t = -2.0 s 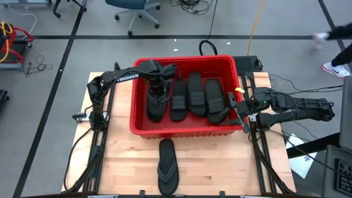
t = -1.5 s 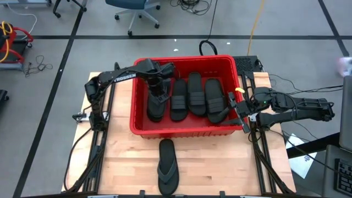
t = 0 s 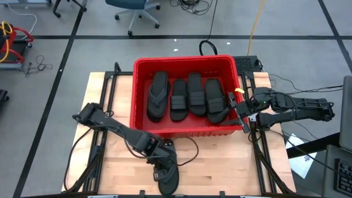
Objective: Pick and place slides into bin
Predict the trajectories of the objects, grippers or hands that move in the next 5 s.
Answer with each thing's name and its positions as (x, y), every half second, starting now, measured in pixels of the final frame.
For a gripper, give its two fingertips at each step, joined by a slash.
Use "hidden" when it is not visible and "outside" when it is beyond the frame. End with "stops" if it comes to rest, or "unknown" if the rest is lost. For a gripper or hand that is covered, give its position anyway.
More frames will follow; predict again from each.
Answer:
black flip-flop with grey strap: (168, 167) (168, 167) (168, 167) (168, 168) (168, 168) (169, 166) (169, 159) (170, 153) (169, 115) (168, 80) (173, 88)
robot's left gripper: (163, 162)/(164, 169) (170, 166)/(171, 172) (169, 169)/(171, 175) (168, 169)/(171, 175) (168, 171)/(170, 177) (169, 175)/(171, 180) (170, 178)/(170, 178) (167, 167)/(167, 167) (169, 116)/(169, 116) (172, 88)/(172, 88) (181, 98)/(181, 98)

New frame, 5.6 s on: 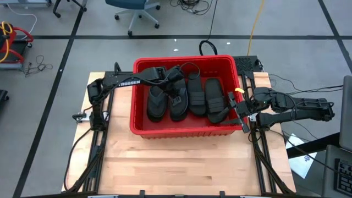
robot's left gripper: (180, 97)/(180, 97) (180, 97)/(181, 100) (179, 94)/(180, 98) (170, 90)/(170, 90) (162, 102)/(162, 102) (141, 107)/(141, 107) (130, 112)/(130, 112) (123, 125)/(123, 125) (119, 132)/(119, 132) (125, 138)/(125, 138) (124, 142)/(124, 142)
robot's right gripper: (221, 122)/(218, 116) (221, 122)/(218, 116) (221, 121)/(218, 114) (232, 105)/(232, 104) (240, 105)/(240, 105) (235, 111)/(235, 111) (237, 123)/(237, 123) (258, 143)/(258, 143) (265, 151)/(265, 151) (271, 151)/(271, 151) (264, 156)/(264, 156)

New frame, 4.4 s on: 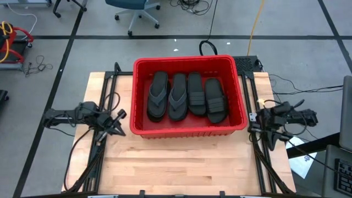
robot's left gripper: (125, 136)/(125, 137) (125, 141)/(125, 141) (125, 142)/(124, 143) (119, 148)/(118, 148) stops
robot's right gripper: (268, 150)/(268, 150) (264, 155)/(264, 155) (267, 162)/(267, 162) stops

